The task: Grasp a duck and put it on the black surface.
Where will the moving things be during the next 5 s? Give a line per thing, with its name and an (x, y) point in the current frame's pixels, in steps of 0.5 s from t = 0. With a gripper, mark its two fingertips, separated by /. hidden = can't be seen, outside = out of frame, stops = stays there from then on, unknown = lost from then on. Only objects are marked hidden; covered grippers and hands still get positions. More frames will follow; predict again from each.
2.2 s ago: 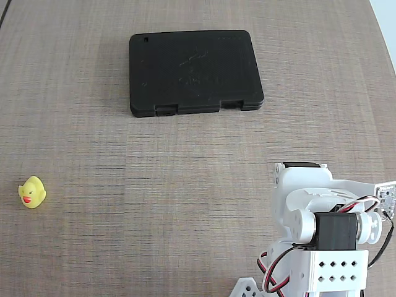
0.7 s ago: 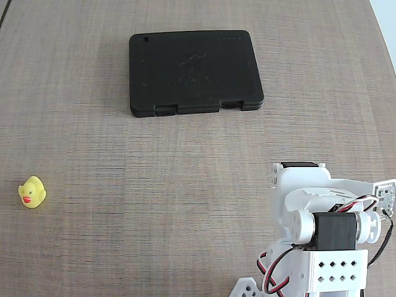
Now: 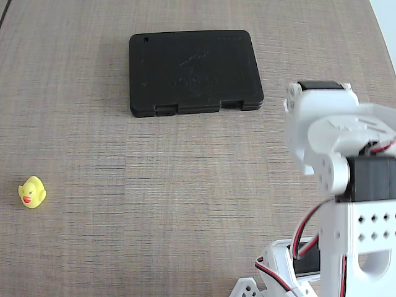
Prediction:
yellow rubber duck: (32, 192) (32, 192) (32, 192) (32, 192) (32, 192) hidden hidden hidden (38, 196) (49, 171) (66, 130)
gripper: (289, 97)/(289, 97) (139, 108)/(139, 108) (68, 160)/(54, 149) (51, 190)/(34, 180) (38, 180)/(21, 170) (29, 199)/(13, 190) (33, 202)/(17, 193) (37, 194)/(21, 185) (38, 192)/(32, 189) (38, 192)/(34, 190) (65, 142)/(60, 139)

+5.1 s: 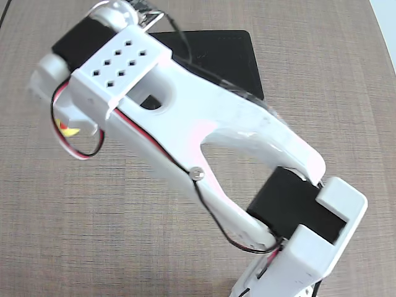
yellow rubber duck: (70, 121) (165, 58) (201, 46) (197, 59) (190, 62) (186, 59) stops
gripper: (73, 117)/(69, 113) (188, 25)/(186, 20) (208, 49)/(207, 44) (203, 59)/(202, 55) (195, 66)/(193, 60) (195, 70)/(189, 54) (257, 63)/(255, 43) (280, 130)/(280, 118) (278, 149)/(278, 148) (281, 157)/(281, 157) (289, 158)/(289, 157)

